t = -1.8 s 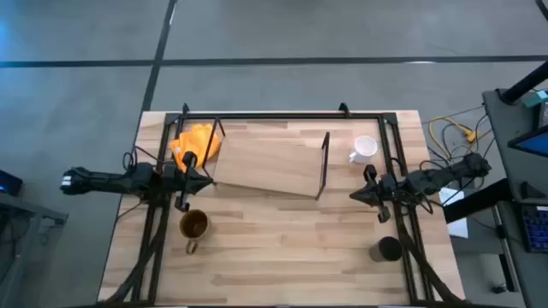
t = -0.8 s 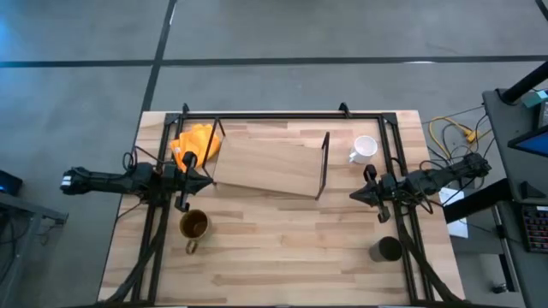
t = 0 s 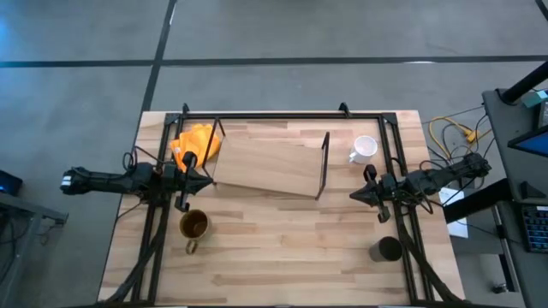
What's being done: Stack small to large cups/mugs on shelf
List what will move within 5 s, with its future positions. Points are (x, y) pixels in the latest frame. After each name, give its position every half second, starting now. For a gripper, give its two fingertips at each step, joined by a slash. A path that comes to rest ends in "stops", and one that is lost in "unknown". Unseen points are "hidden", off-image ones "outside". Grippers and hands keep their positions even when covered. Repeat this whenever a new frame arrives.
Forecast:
robot's left gripper: (213, 180)/(213, 180) (213, 180)/(213, 180) (213, 180)/(213, 180) (213, 180)/(213, 180) (213, 180)/(213, 180) (213, 169)/(213, 169) (213, 156)/(213, 156) (209, 139)/(209, 139) (203, 133)/(203, 133) (196, 127)/(198, 132) (192, 118)/(196, 126)
robot's right gripper: (349, 196)/(349, 196) (349, 196)/(349, 196) (349, 196)/(349, 196) (349, 196)/(349, 196) (350, 196)/(350, 196) (357, 190)/(357, 190) (361, 181)/(361, 181) (367, 166)/(367, 166) (373, 171)/(375, 167) (375, 157)/(378, 152) (368, 147)/(371, 142)

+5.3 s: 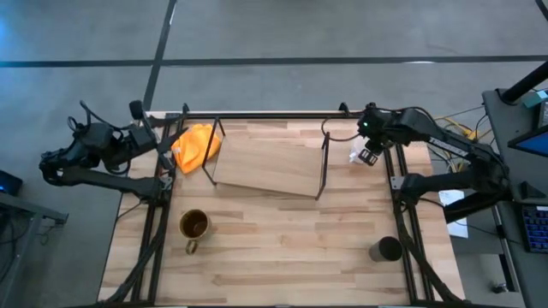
white mug: (364, 150) (364, 150) (364, 150) (364, 150) (364, 150) (364, 150) (363, 147) (362, 136) (340, 134) (307, 139) (297, 150)
robot's right gripper: (369, 146)/(372, 142) (363, 155)/(366, 151) (362, 155)/(364, 151) (360, 153)/(362, 149) (356, 153)/(359, 150) (355, 155)/(357, 152) (358, 153)/(358, 153) (358, 146)/(358, 146) (341, 130)/(341, 130) (310, 144)/(310, 144) (304, 156)/(304, 156)

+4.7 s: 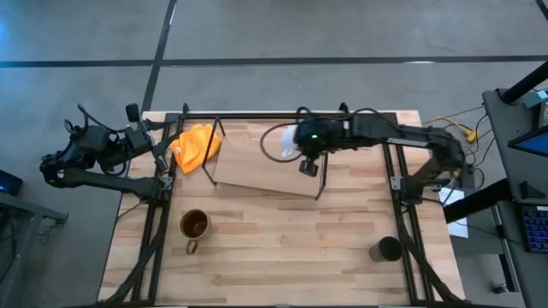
white mug: (295, 140) (299, 156) (300, 158) stops
robot's left gripper: (184, 122)/(188, 129) (186, 125)/(189, 132) (187, 127)/(190, 135) (187, 127)/(190, 135) (187, 127)/(190, 135) (187, 127)/(190, 135) (187, 129)/(190, 137) (187, 130)/(190, 138) (200, 148)/(201, 156) (215, 156)/(216, 163) (227, 157)/(228, 165)
robot's right gripper: (297, 149)/(297, 149) (296, 160)/(296, 160) (298, 166)/(298, 166) (299, 169)/(299, 169) (297, 170)/(298, 169) (297, 169)/(298, 165) (299, 170)/(301, 167) (316, 193)/(318, 190) (348, 192)/(351, 189) (372, 213)/(375, 211) (379, 243)/(383, 242)

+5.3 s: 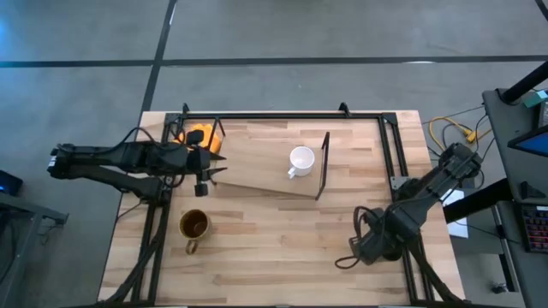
brown mug: (194, 228) (194, 228) (194, 228) (197, 225) (200, 222) (204, 218) (231, 187) (253, 157) (263, 161) stops
robot's left gripper: (226, 157)/(226, 164) (212, 182)/(212, 188) (204, 214)/(206, 220) (206, 230)/(208, 236) (207, 228)/(208, 233) (216, 229)/(216, 230) (243, 190)/(244, 191) (258, 161)/(259, 162) (268, 167)/(269, 168) stops
robot's right gripper: (377, 251)/(381, 250) (362, 236)/(365, 234) (336, 203)/(338, 201) (333, 201)/(335, 198) (329, 205)/(331, 201) (329, 205)/(331, 201) (328, 204)/(330, 201) stops

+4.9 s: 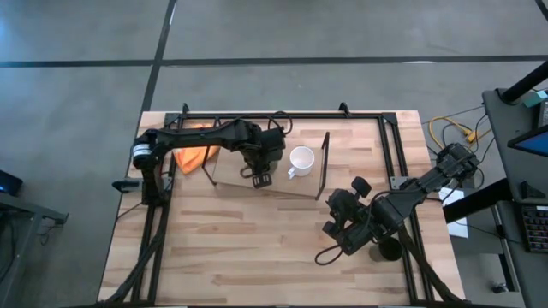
robot's left gripper: (268, 167)/(268, 169) (270, 167)/(270, 169) (271, 167)/(271, 168) (272, 167)/(272, 168) (273, 166)/(274, 168) (273, 166)/(273, 169) (272, 165)/(272, 170) (271, 163)/(272, 170) (256, 160)/(256, 167) (242, 150)/(243, 157) (246, 152)/(246, 160)
robot's right gripper: (326, 200)/(329, 197) (326, 200)/(329, 197) (326, 200)/(329, 197) (326, 200)/(329, 197) (326, 200)/(329, 197) (327, 200)/(329, 197) (327, 200)/(329, 197) (327, 202)/(329, 198) (345, 235)/(347, 232) (367, 257)/(370, 256) (386, 261)/(390, 260)

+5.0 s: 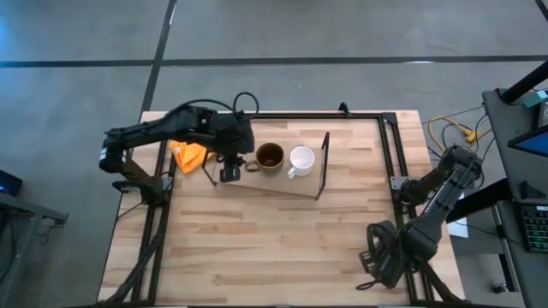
dark gray cup: hidden (385, 250) (385, 250) (377, 246) (331, 224) (287, 205) (273, 209) stops
robot's left gripper: (246, 152)/(246, 160) (247, 152)/(246, 160) (247, 152)/(246, 160) (247, 152)/(246, 160) (235, 156)/(233, 164) (232, 162)/(229, 169) (218, 160)/(216, 167) (211, 165)/(209, 173) (216, 170)/(214, 177) stops
robot's right gripper: (386, 261)/(390, 260) (382, 256)/(386, 255) (384, 255)/(387, 253) (385, 252)/(386, 252) (330, 235)/(330, 235) (298, 215)/(298, 215) (282, 215)/(282, 215) (276, 218)/(276, 218) (283, 214)/(283, 214) (280, 213)/(280, 212) (273, 213)/(272, 210)

